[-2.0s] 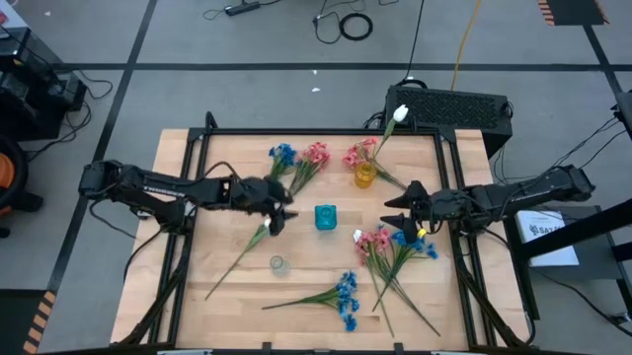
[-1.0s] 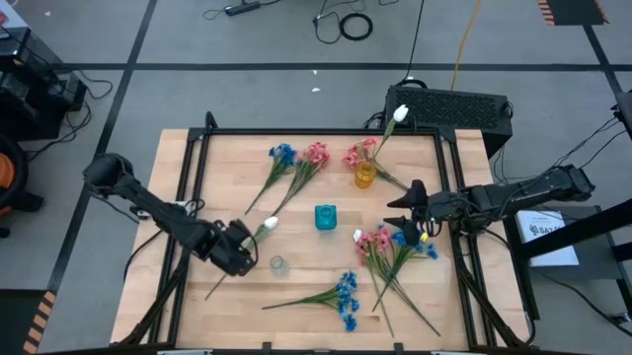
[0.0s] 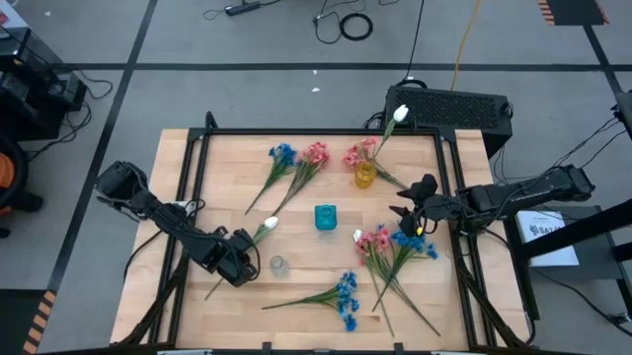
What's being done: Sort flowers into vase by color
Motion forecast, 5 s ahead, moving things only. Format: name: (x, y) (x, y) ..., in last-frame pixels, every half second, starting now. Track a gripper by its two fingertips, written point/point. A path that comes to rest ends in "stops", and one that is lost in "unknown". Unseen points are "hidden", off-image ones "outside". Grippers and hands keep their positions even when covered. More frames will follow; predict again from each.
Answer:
white tulip: (248, 250) (247, 239) (258, 196) (279, 128) (315, 99) (351, 110) (355, 119) (355, 121) (361, 124) (364, 127) (364, 129)
robot's left gripper: (242, 248)/(246, 254) (241, 241)/(241, 241) (259, 196)/(259, 197) (292, 130)/(292, 130) (325, 107)/(325, 107) (355, 117)/(355, 117) (358, 127)/(359, 127) (358, 128)/(358, 129) (365, 130)/(365, 130) (366, 131)/(366, 132) (366, 136)/(367, 137)

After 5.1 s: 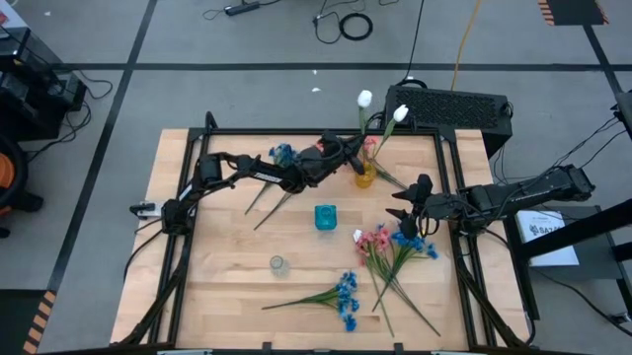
white tulip: (364, 129) (362, 137) (359, 145) (356, 150) stops
pink flower bunch: (376, 167) (376, 167) (376, 167) (376, 167) (376, 167) (376, 167) (376, 167) (376, 167) (386, 153) (398, 136) (409, 120)
robot's left gripper: (364, 135)/(365, 135) (357, 138)/(359, 138) (359, 140)/(366, 145) (350, 144)/(360, 151) (324, 154)/(331, 165) (292, 176)/(298, 186) stops
robot's right gripper: (386, 210)/(391, 197) (386, 210)/(391, 197) (386, 210)/(391, 197) (386, 211)/(391, 198) (387, 211)/(392, 198) (393, 187)/(402, 176) (393, 180)/(401, 168) (392, 185)/(399, 173) (395, 179)/(397, 176) (400, 168)/(400, 168) (412, 144)/(412, 144)

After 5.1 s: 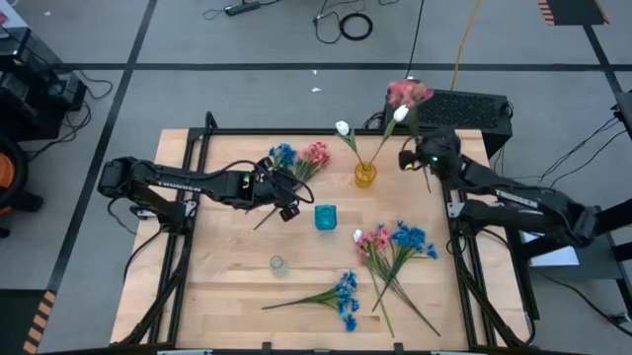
pink flower bunch: (412, 116) (438, 98) (442, 103) (415, 122) (385, 136) (361, 145) (337, 154) (327, 157) stops
robot's left gripper: (290, 178)/(296, 188) (292, 180)/(297, 190) (297, 187)/(303, 199) (319, 193)/(324, 206) (331, 193)/(336, 206) (341, 187)/(348, 206) (345, 182)/(350, 202) (345, 182)/(350, 202) (346, 188)/(348, 198) (345, 190)/(346, 195) (343, 192)/(344, 193)
robot's right gripper: (418, 138)/(418, 138) (435, 114)/(435, 114) (424, 137)/(424, 137) (407, 155)/(407, 154) (378, 170)/(378, 170) (361, 171)/(361, 171) (342, 182)/(342, 182) (335, 186)/(335, 186) stops

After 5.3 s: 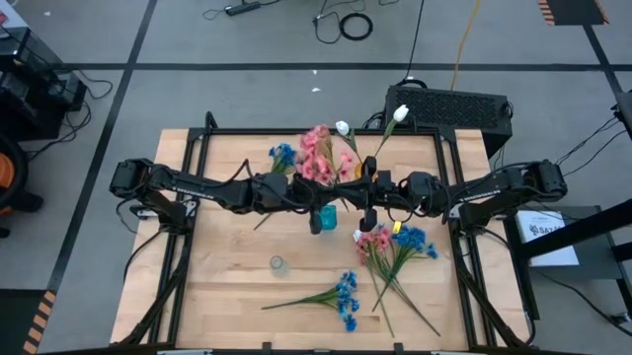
pink flower bunch: (324, 162) (317, 165) (294, 182) (259, 207) (237, 210) (225, 218) (225, 218) (234, 229) (234, 234) (243, 241) (237, 243)
robot's left gripper: (343, 192)/(343, 193) (334, 196)/(334, 196) (317, 219)/(317, 219) (290, 239)/(290, 240) (269, 239)/(269, 240) (260, 244)/(260, 245) (258, 241)/(258, 242) (265, 251)/(265, 252) (265, 249)/(268, 258) (266, 253)/(269, 271) (249, 258)/(249, 279)
robot's right gripper: (334, 188)/(334, 186) (339, 193)/(340, 178) (353, 193)/(354, 174) (363, 191)/(364, 172) (362, 193)/(363, 175) (363, 206)/(362, 187) stops

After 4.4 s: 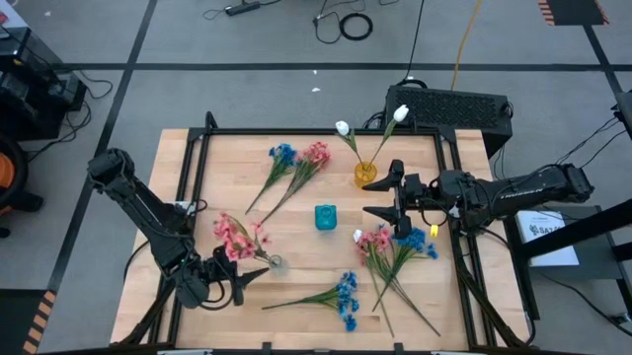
robot's left gripper: (266, 253)/(269, 269) (253, 256)/(254, 277) (242, 282)/(241, 301) (254, 311)/(253, 330) (264, 315)/(263, 328) (265, 312)/(264, 324) (265, 310)/(264, 322) stops
robot's right gripper: (363, 208)/(362, 189) (363, 208)/(362, 189) (363, 208)/(362, 190) (363, 208)/(362, 190) (364, 216)/(363, 198) (383, 251)/(385, 239) (403, 272)/(407, 262) (403, 289)/(409, 277) (400, 299)/(407, 285) (400, 298)/(404, 289) (403, 297)/(403, 296)

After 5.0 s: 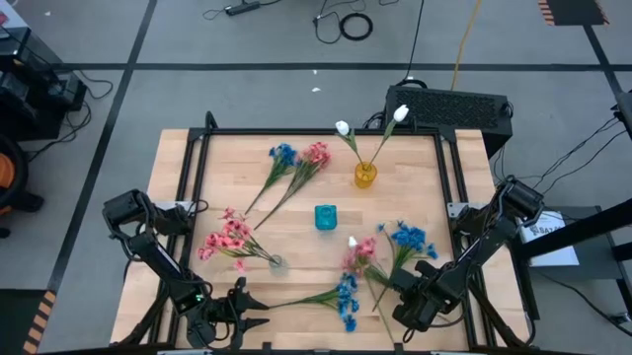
pink flower bunch: (378, 273) (379, 261) (381, 228) (360, 203) (343, 208) (327, 225) (312, 248) (300, 251) (280, 261) (275, 266) (272, 271)
robot's right gripper: (403, 297)/(403, 296) (408, 285)/(408, 285) (390, 251)/(390, 251) (353, 227)/(353, 227) (309, 233)/(309, 233) (299, 243)/(299, 243) (283, 258)/(283, 258) (274, 257)/(274, 257) (265, 265)/(265, 265) stops

